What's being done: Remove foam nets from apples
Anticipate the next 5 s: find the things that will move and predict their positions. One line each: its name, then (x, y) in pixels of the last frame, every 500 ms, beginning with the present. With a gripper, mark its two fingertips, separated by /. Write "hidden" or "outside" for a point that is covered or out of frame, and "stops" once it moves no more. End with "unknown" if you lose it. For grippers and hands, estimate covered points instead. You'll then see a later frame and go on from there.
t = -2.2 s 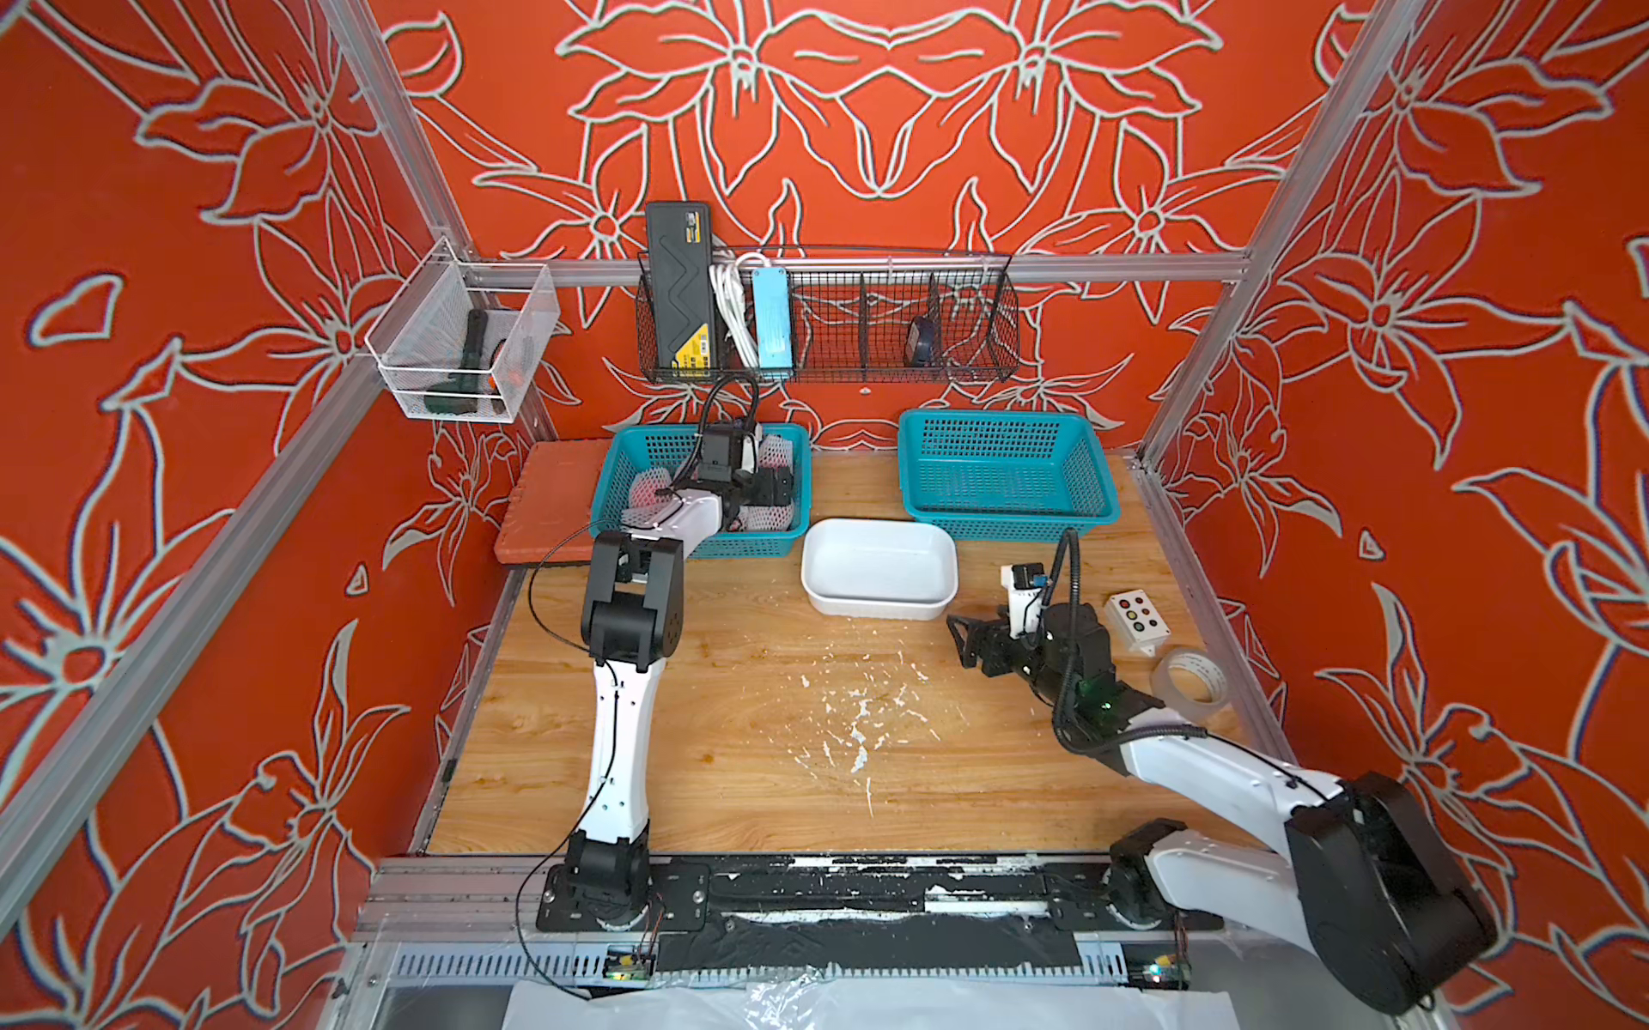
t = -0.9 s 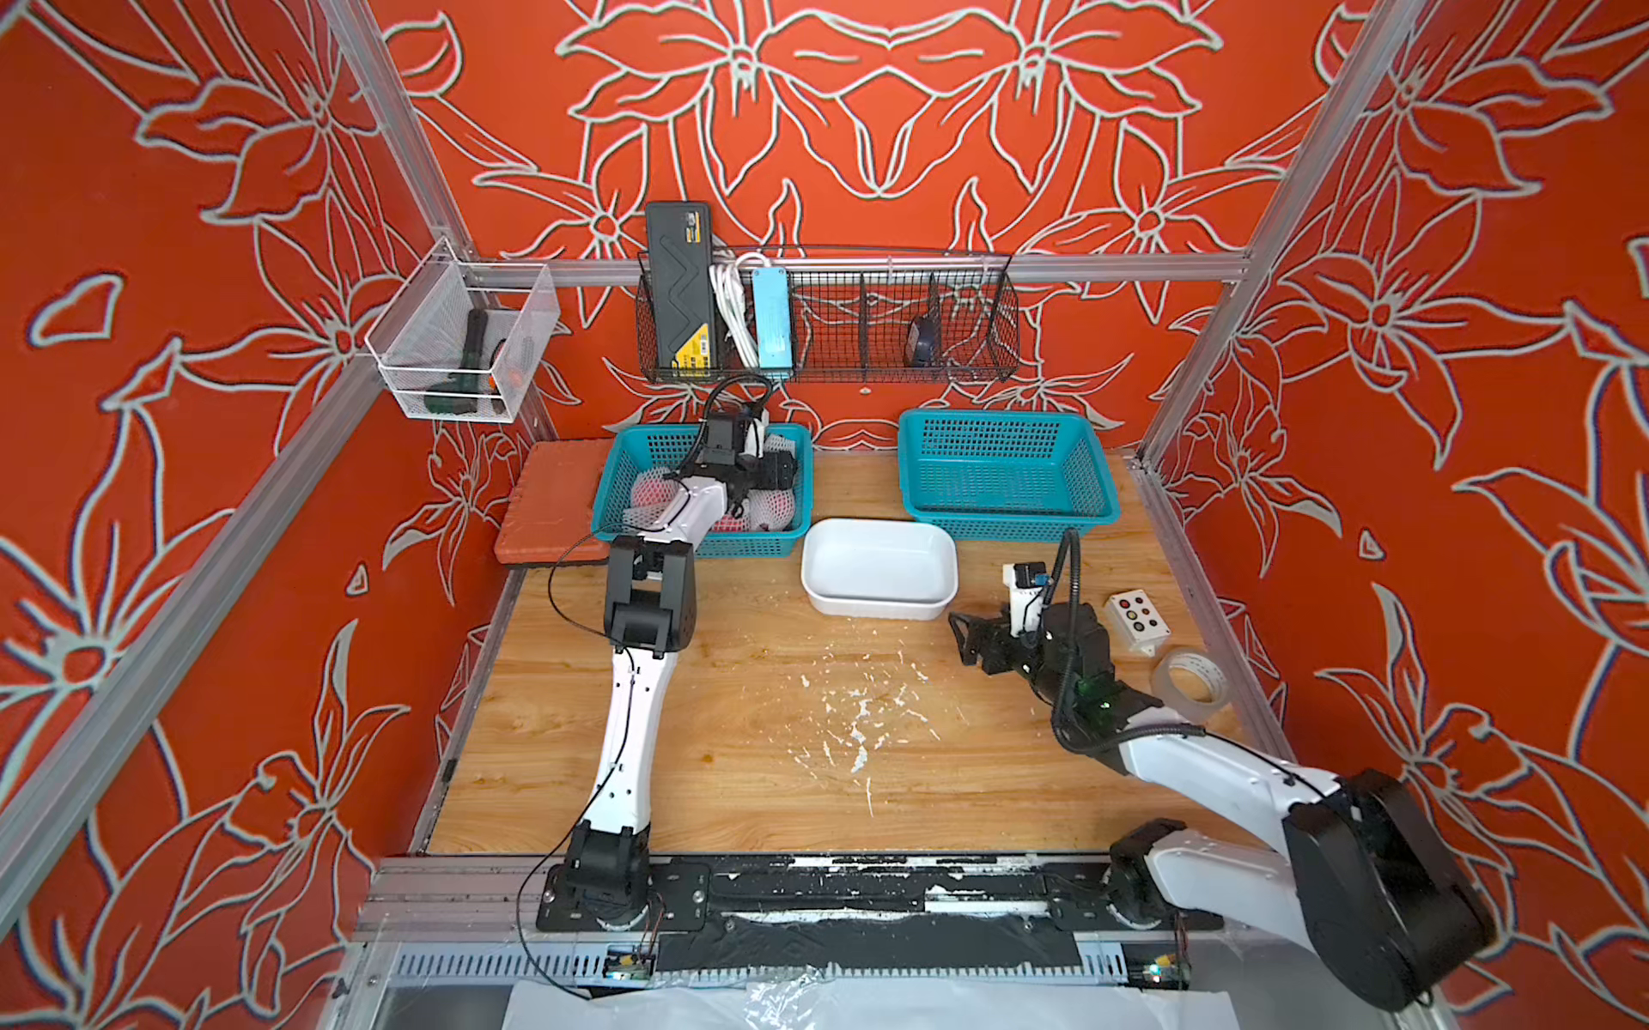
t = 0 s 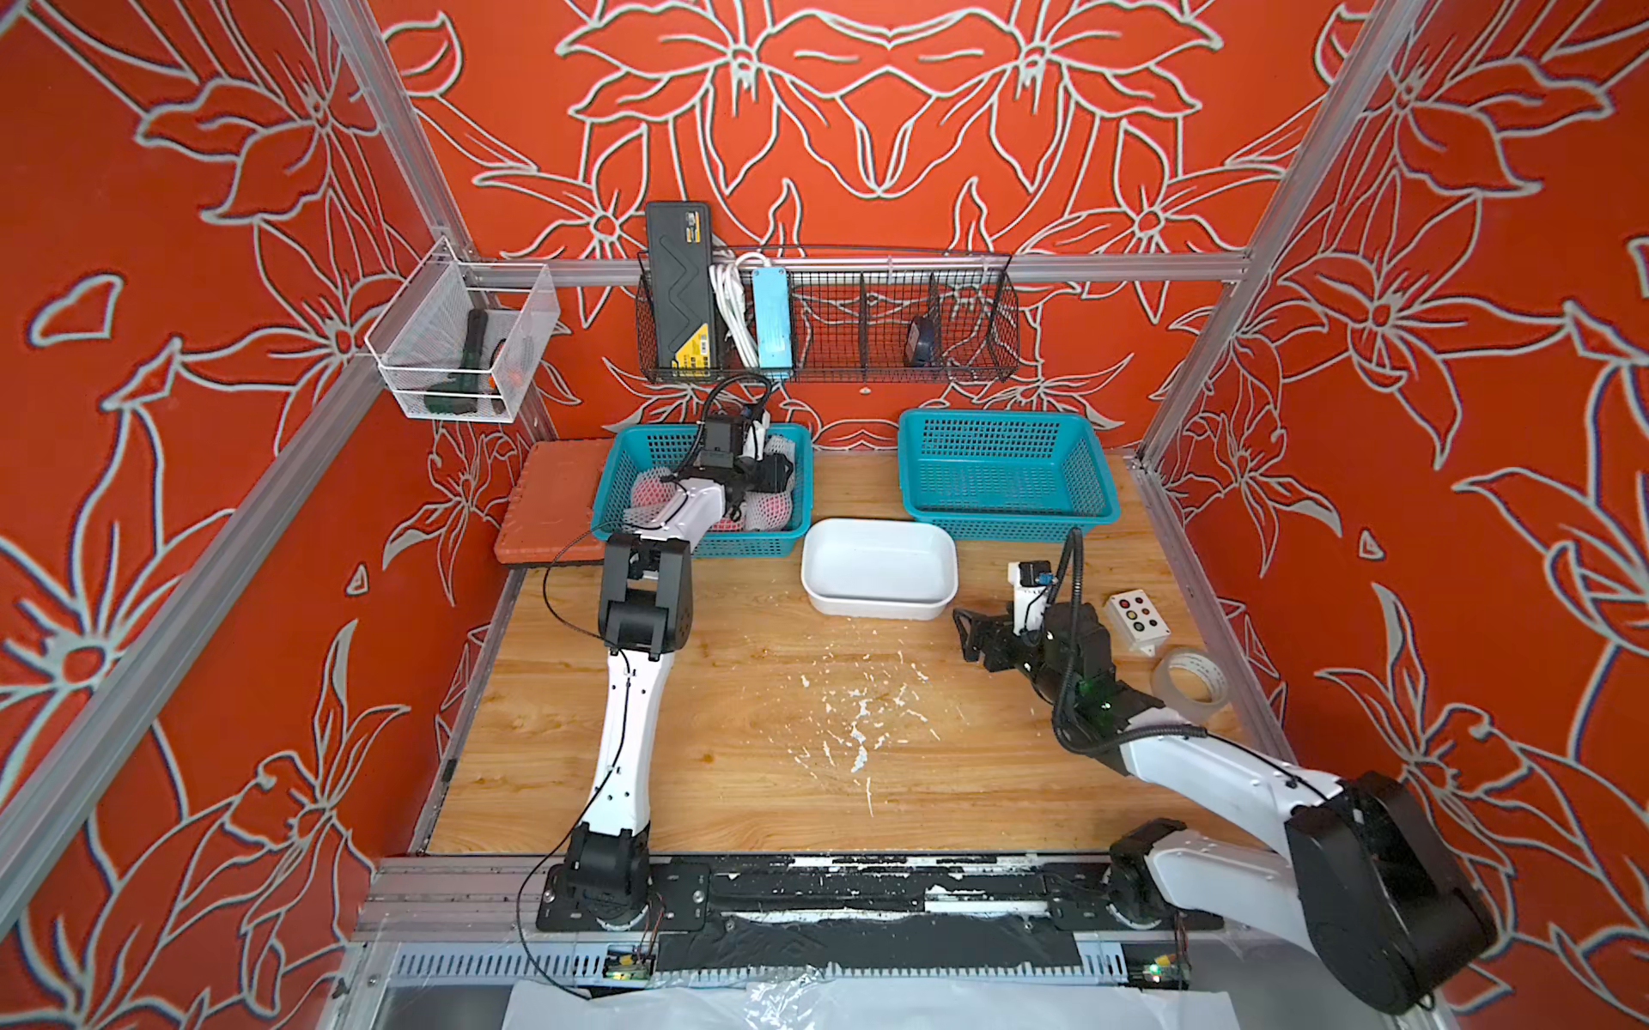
red apple: (776, 461) (772, 451) (770, 447) (771, 446) (774, 435) (797, 491) (834, 592) (871, 680) (878, 694) (875, 699) (869, 705)
white foam net: (776, 458) (772, 447) (770, 441) (771, 441) (774, 429) (798, 486) (836, 588) (873, 677) (880, 694) (875, 699) (869, 705)
left gripper: (791, 458)/(783, 482) (788, 449)/(778, 475) (786, 445)/(776, 473) (787, 446)/(776, 475) (792, 436)/(778, 471) (811, 491)/(805, 524) (840, 588)/(850, 616) (871, 672)/(894, 693) (883, 684)/(904, 705) (878, 693)/(901, 713) (874, 695)/(895, 713)
right gripper: (953, 610)/(964, 626) (955, 609)/(965, 624) (956, 606)/(966, 622) (956, 603)/(966, 621) (956, 603)/(966, 621) (951, 615)/(959, 632) (943, 636)/(948, 651) (930, 659)/(935, 669) (907, 676)/(912, 686) (896, 684)/(901, 691) (892, 689)/(897, 697)

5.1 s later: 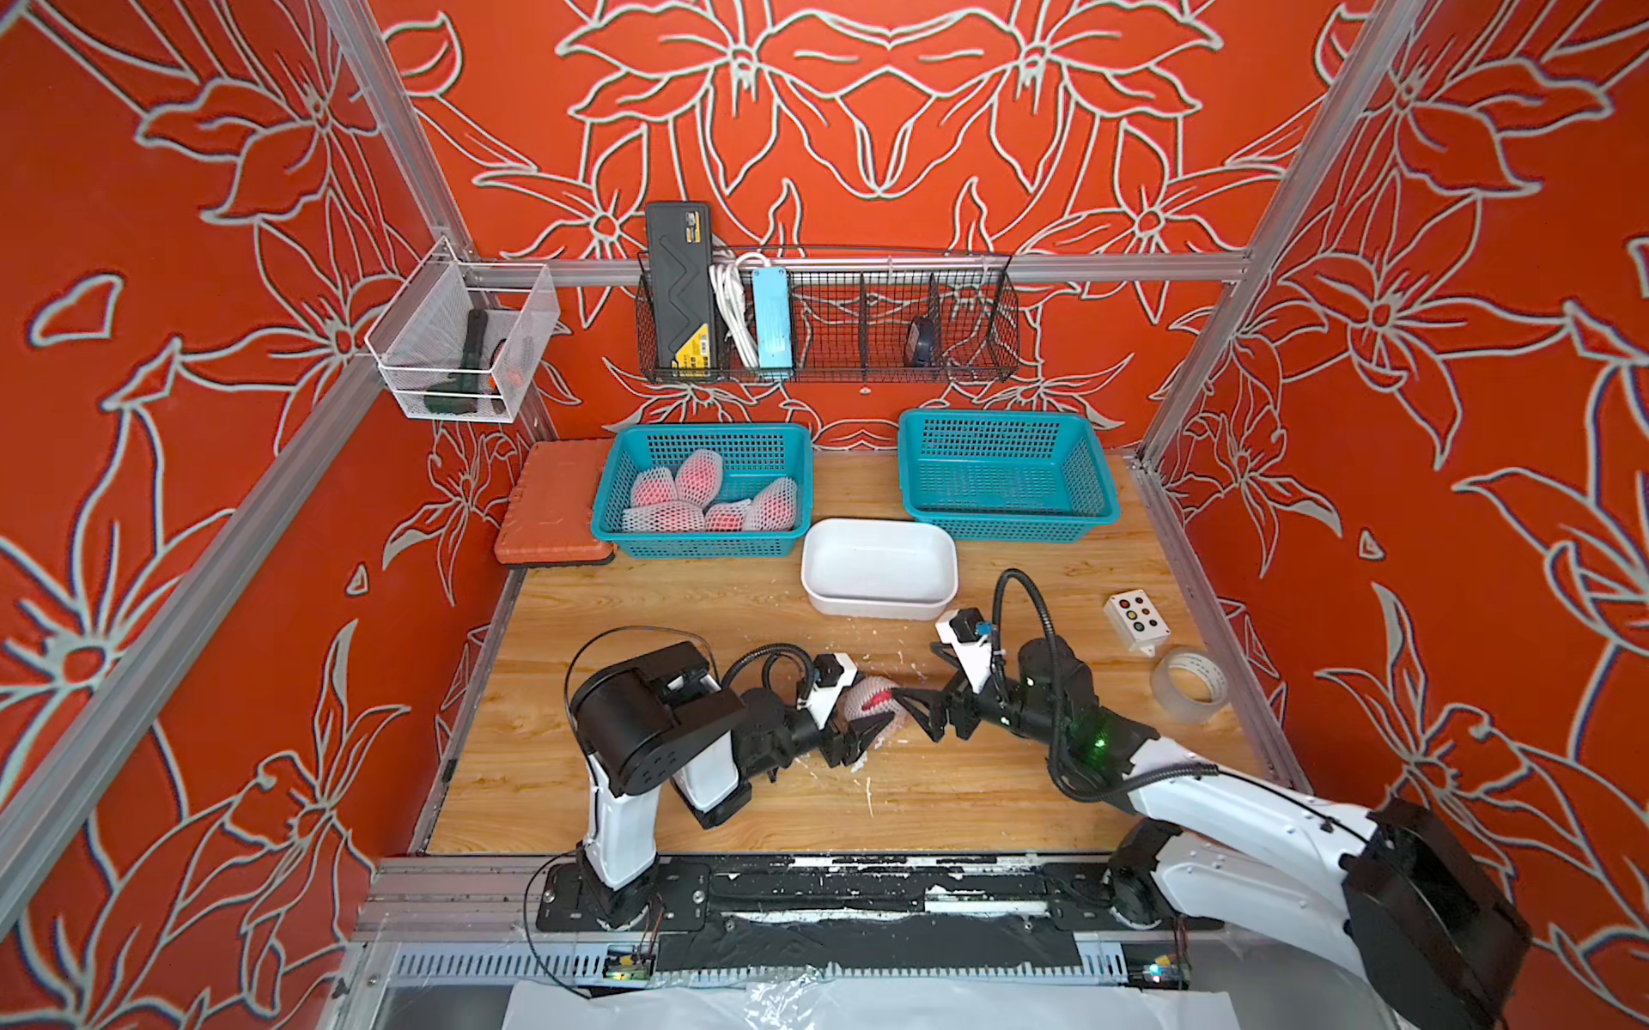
red apple: (868, 706) (881, 711) (881, 711) (889, 668) (888, 674) (880, 686) (874, 690) (872, 690) (868, 693) (868, 692) (866, 677)
white foam net: (868, 706) (884, 706) (886, 706) (892, 659) (890, 663) (897, 633) hidden hidden (891, 561) stops
left gripper: (873, 695)/(894, 713) (884, 672)/(894, 690) (891, 669)/(891, 677) (895, 621)/(895, 628) (895, 630)/(895, 638) (899, 600)/(899, 608) (908, 568)/(908, 579) (917, 548)/(920, 565) (912, 534)/(929, 557) (805, 618)/(830, 606) (784, 678)/(802, 675)
right gripper: (891, 690)/(897, 698) (910, 672)/(915, 680) (917, 669)/(920, 677) (921, 667)/(924, 675) (926, 663)/(929, 671) (928, 662)/(930, 669) (934, 659)/(938, 668) (945, 655)/(950, 665) (941, 656)/(946, 667) (889, 672)/(893, 691) (876, 657)/(855, 697)

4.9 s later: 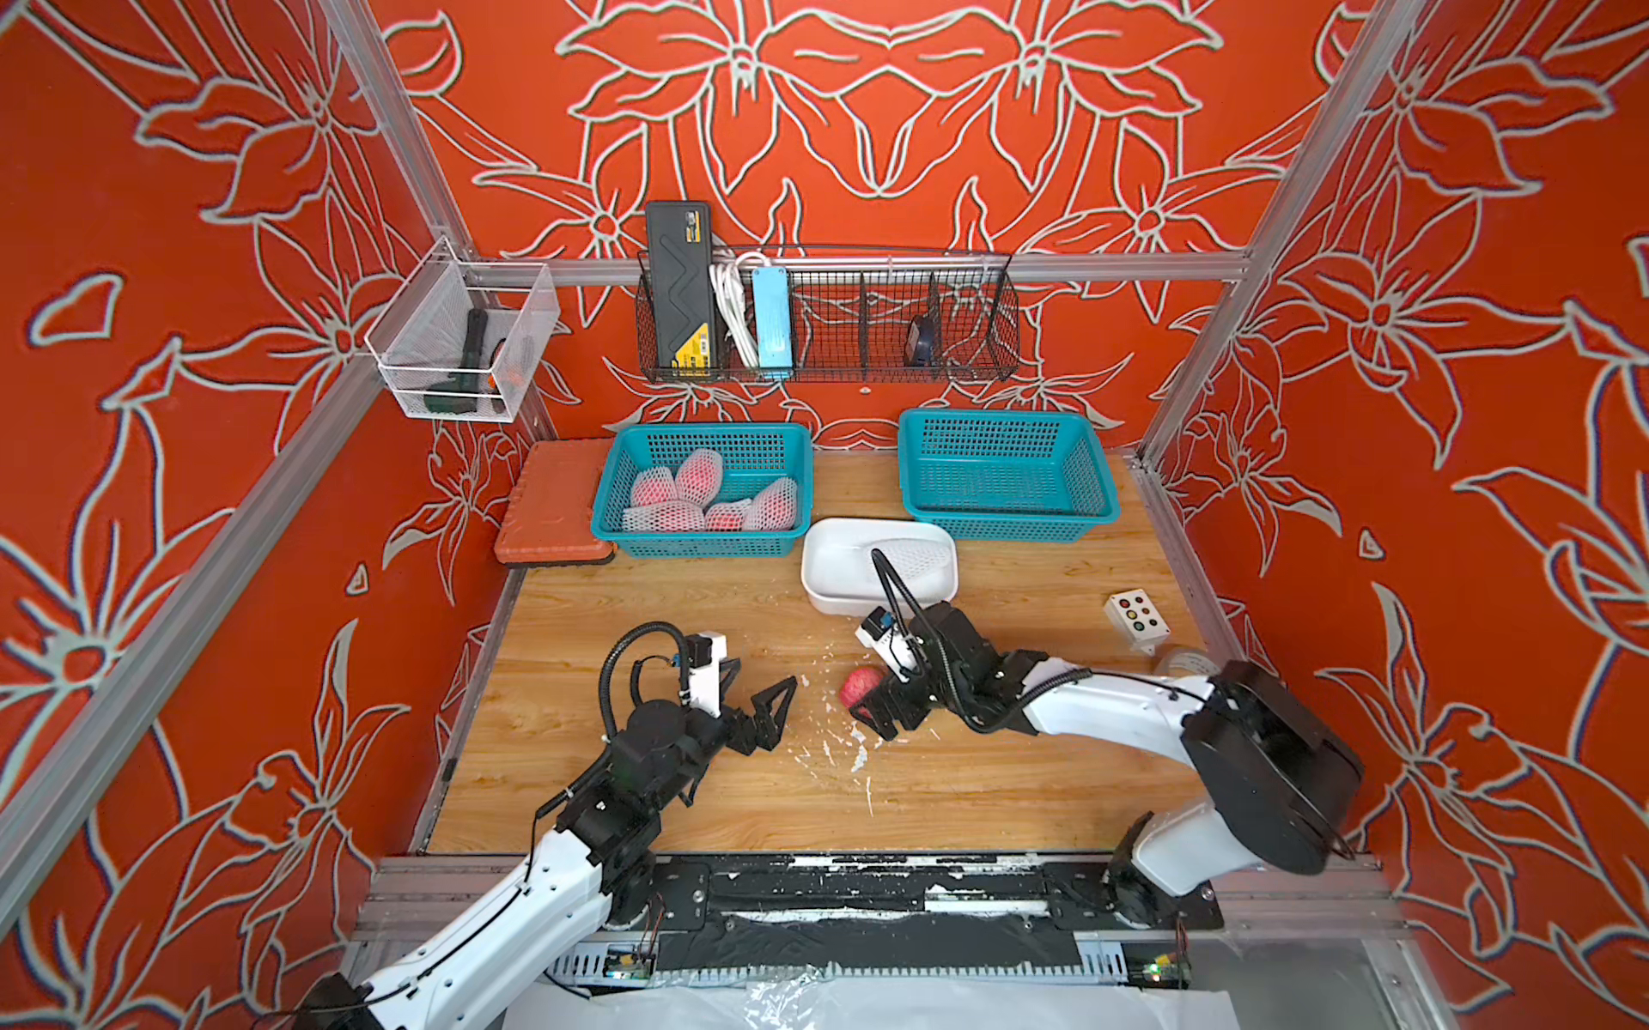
red apple: (863, 690) (887, 595) (921, 529) (969, 505) (1017, 481) (1037, 472) stops
left gripper: (781, 685)/(796, 677) (805, 637)/(838, 664) (822, 603)/(863, 645) (828, 592)/(864, 617) (835, 581)/(865, 588) (828, 550)/(850, 555) (813, 504)/(823, 519) (797, 459)/(797, 483) (771, 443)/(766, 472) (749, 444)/(744, 473) (735, 441)/(730, 472)
right gripper: (873, 669)/(853, 711) (896, 578)/(872, 609) (927, 511)/(904, 537) (969, 483)/(953, 509) (1011, 454)/(1003, 480) (1014, 466)/(1012, 491) (990, 503)/(993, 528) (966, 541)/(974, 565) (919, 616)/(924, 633) (886, 662)/(890, 673) (874, 671)/(878, 680)

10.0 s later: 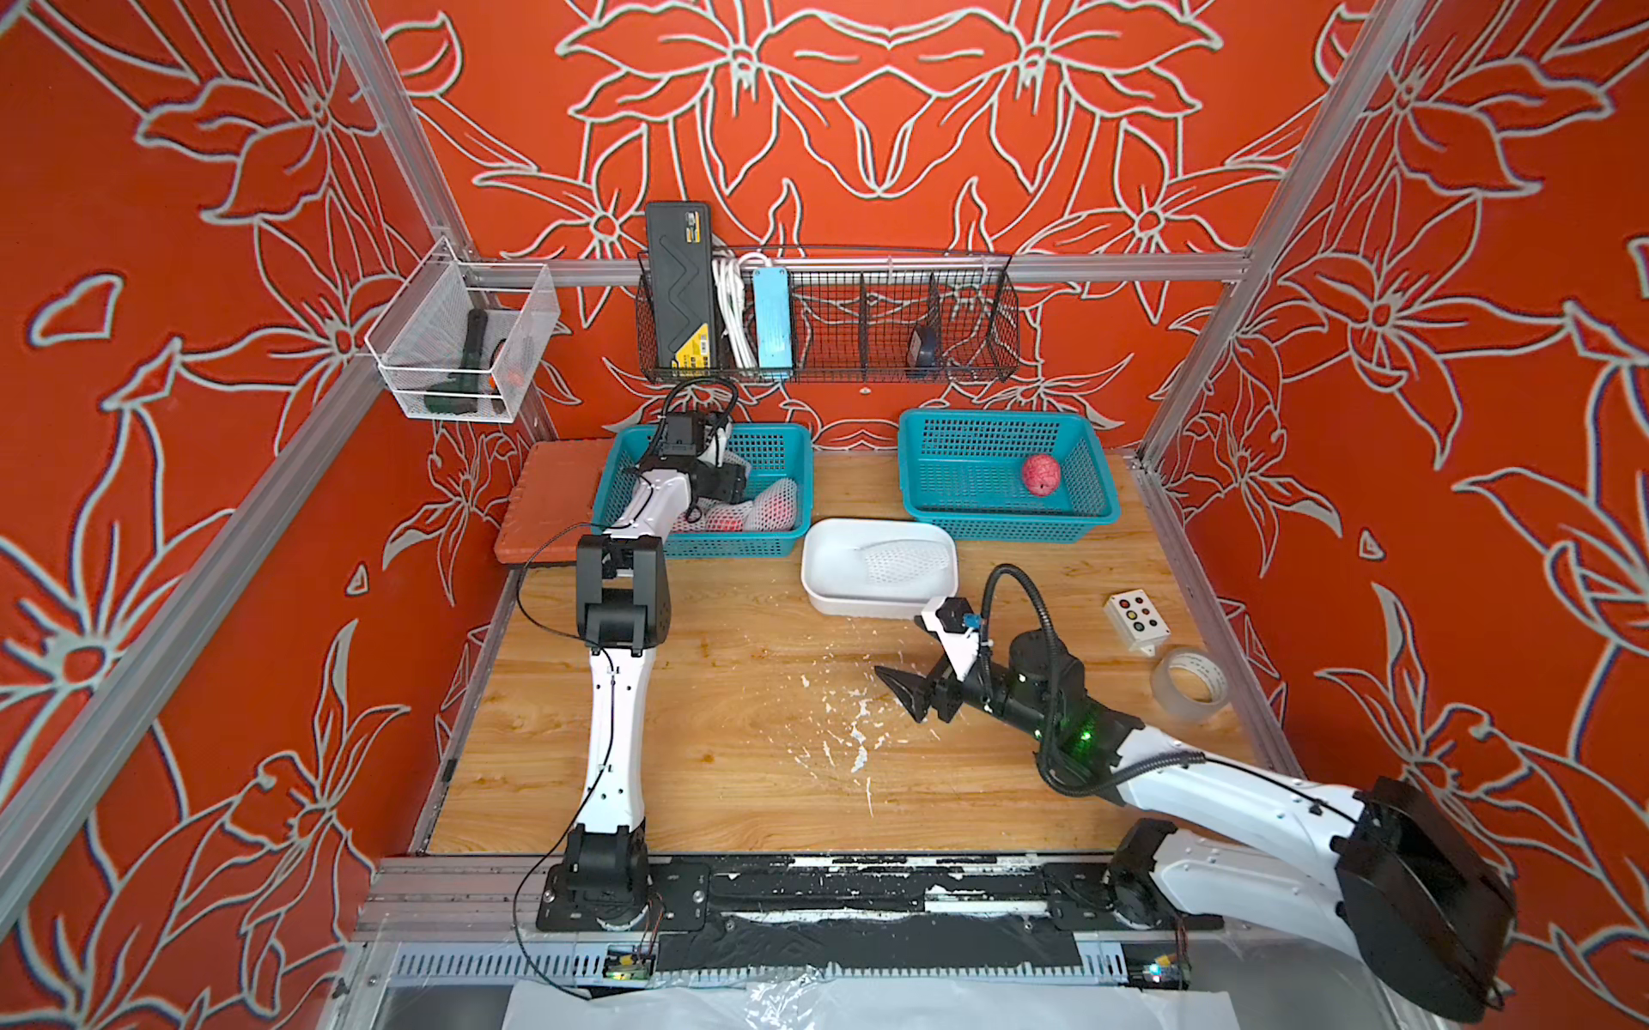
apple in foam net: (716, 484) (721, 475) (726, 466) (753, 493) (813, 595) (868, 672) (873, 685) (873, 683) (862, 691) stops
left gripper: (747, 466)/(742, 494) (747, 466)/(740, 495) (747, 466)/(738, 496) (768, 498)/(762, 531) (815, 587)/(828, 622) (861, 646)/(889, 690) (866, 659)/(894, 706) (854, 655)/(885, 696) (743, 621)/(790, 633) (749, 662)/(767, 677) (753, 671)/(763, 686)
right gripper: (873, 664)/(879, 675) (873, 664)/(879, 675) (873, 664)/(879, 675) (881, 664)/(886, 674) (891, 674)/(895, 683) (894, 680)/(897, 688) (889, 664)/(894, 675) (900, 662)/(905, 672) (853, 666)/(867, 679) (834, 720)/(867, 727) (830, 723)/(867, 726)

